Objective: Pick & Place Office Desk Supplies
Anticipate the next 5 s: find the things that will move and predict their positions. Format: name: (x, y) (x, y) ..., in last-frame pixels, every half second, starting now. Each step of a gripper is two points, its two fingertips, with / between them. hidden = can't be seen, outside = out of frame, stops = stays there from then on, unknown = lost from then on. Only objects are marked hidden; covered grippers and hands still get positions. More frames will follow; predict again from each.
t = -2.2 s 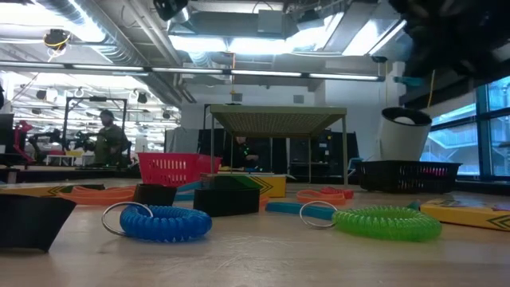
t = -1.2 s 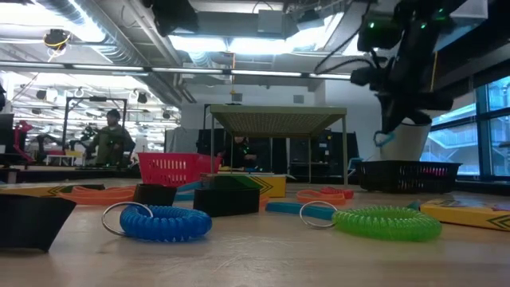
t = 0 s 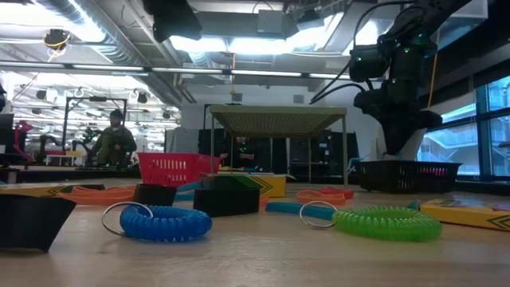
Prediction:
robot's right gripper: (390, 154)/(392, 155) (386, 147)/(392, 149) (377, 99)/(378, 104) (394, 77)/(391, 82) (415, 139)/(410, 143) (407, 176)/(403, 178) (423, 194)/(417, 196) (428, 193)/(422, 195) (441, 189)/(424, 197) (435, 190)/(423, 195) (417, 184)/(409, 190)

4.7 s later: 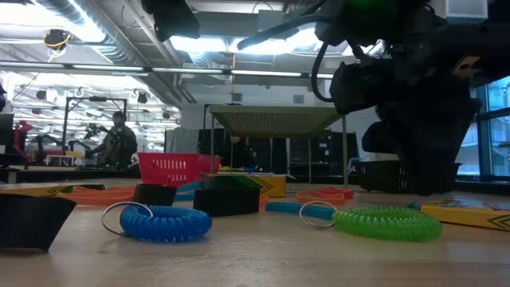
yellow Crayola crayon box: (473, 214) (473, 214) (474, 214) (475, 214) (467, 216) (466, 214) (440, 205) (419, 196) (370, 159) (359, 100) (315, 34)
robot's left gripper: (198, 37)/(197, 29) (198, 37)/(197, 29) (195, 38)/(194, 31) (195, 38)/(194, 31) (195, 38)/(194, 30) (195, 38)/(194, 30) (195, 38)/(194, 30) (194, 37)/(194, 29) (196, 35)/(196, 26) (209, 36)/(210, 27) (244, 33)/(243, 17)
robot's right gripper: (434, 188)/(424, 193) (406, 187)/(399, 192) (421, 205)/(412, 208) (427, 210)/(420, 212) (427, 213)/(426, 213) (418, 203)/(418, 203) (387, 190)/(387, 190) (370, 172)/(370, 172) (359, 104)/(359, 104) (356, 50)/(356, 50) outside

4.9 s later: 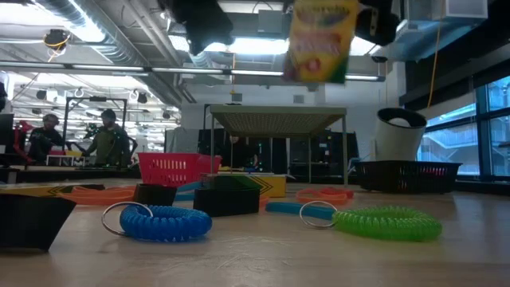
yellow Crayola crayon box: (320, 39) (295, 13) (303, 69) (340, 125) (378, 181) (386, 192) stops
robot's left gripper: (234, 41)/(233, 29) (263, 6)/outside outside outside (267, 3)/outside (262, 19)/outside (261, 21)/outside (259, 25)/outside (258, 26)/outside (256, 28)/(254, 0) (253, 31)/(251, 4)
robot's right gripper: outside outside outside outside (328, 9)/(328, 12) (409, 76)/(409, 85) (453, 142)/(447, 146) (444, 178)/(436, 177) (441, 192)/(433, 190) (434, 190)/(426, 188) (442, 192)/(434, 191)

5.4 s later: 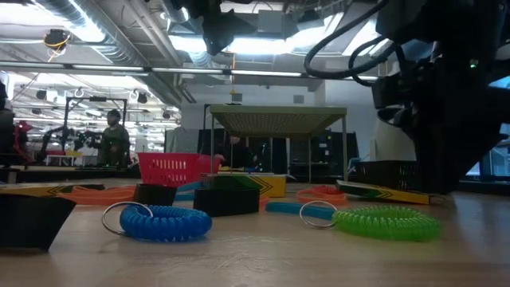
yellow Crayola crayon box: (386, 192) (385, 192) (383, 193) (382, 193) (378, 192) (376, 192) (374, 191) (373, 191) (367, 191) (355, 187) (333, 158)
red rubber band: (328, 191) (327, 191) (326, 191) (325, 191) (322, 191) (320, 191) (319, 191) (318, 191) (312, 191) (303, 191) (299, 192)
robot's left gripper: (253, 31)/(251, 4) (252, 33)/(249, 6) (252, 33)/(249, 6) (251, 31)/(248, 3) (250, 29)/outside (250, 29)/(246, 0) (250, 30)/(245, 1) (247, 32)/(242, 4) (247, 32)/(242, 4) (246, 33)/(243, 4) (243, 37)/(238, 8)
robot's right gripper: (440, 193)/(424, 186) (446, 211)/(428, 201) (442, 210)/(440, 209) (462, 214)/(450, 211) (438, 206)/(431, 201) (427, 198)/(421, 194) (418, 197)/(413, 192) (420, 202)/(413, 196) (413, 207)/(409, 203) (404, 201)/(404, 201) (392, 149)/(392, 149)

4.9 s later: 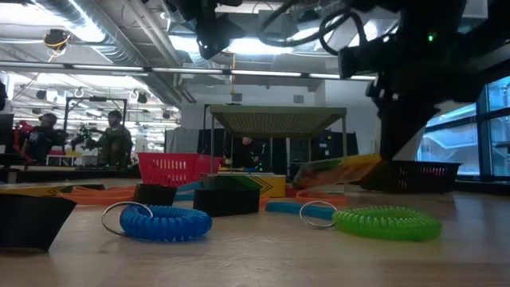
yellow Crayola crayon box: (339, 171) (308, 108) (278, 46) (261, 10) (259, 0) (262, 1) (235, 13) (195, 52) (183, 103) (181, 129) (184, 136)
robot's left gripper: (243, 36)/(239, 7) (239, 40)/(232, 13) (241, 27)/(231, 9) outside outside outside outside (191, 64)/(191, 63) (178, 120)/(179, 119) (181, 131)/(182, 131) (187, 145)/(188, 144)
robot's right gripper: (387, 159)/(387, 159) (383, 95)/(383, 95) (331, 29)/(331, 29) outside outside outside outside outside outside outside outside

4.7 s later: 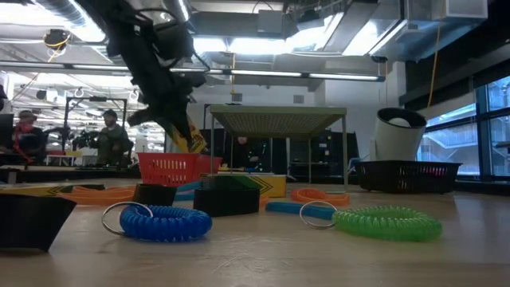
yellow Crayola crayon box: (183, 132) (184, 138) (182, 149) (175, 164) stops
red rubber band: (307, 194) (307, 194) (307, 194) (307, 194) (307, 194) (307, 194) (307, 194) (307, 194) (307, 193) (318, 191) (326, 143)
orange rubber band: (324, 199) (324, 199) (324, 199) (324, 199) (324, 199) (324, 199) (324, 199) (324, 199) (324, 199) (341, 197) (373, 200)
robot's left gripper: (186, 139)/(187, 139) (185, 146)/(189, 144) (183, 140)/(194, 134) (172, 126)/(182, 121) (206, 50)/(210, 39) (213, 23)/(212, 9) (205, 4)/outside (201, 1)/outside outside outside outside
robot's right gripper: outside outside outside outside (332, 7)/(330, 17) (321, 116)/(324, 120) (318, 168)/(324, 171) (303, 173)/(312, 176) (307, 202)/(319, 204) (317, 205)/(319, 205) (318, 143)/(319, 144)

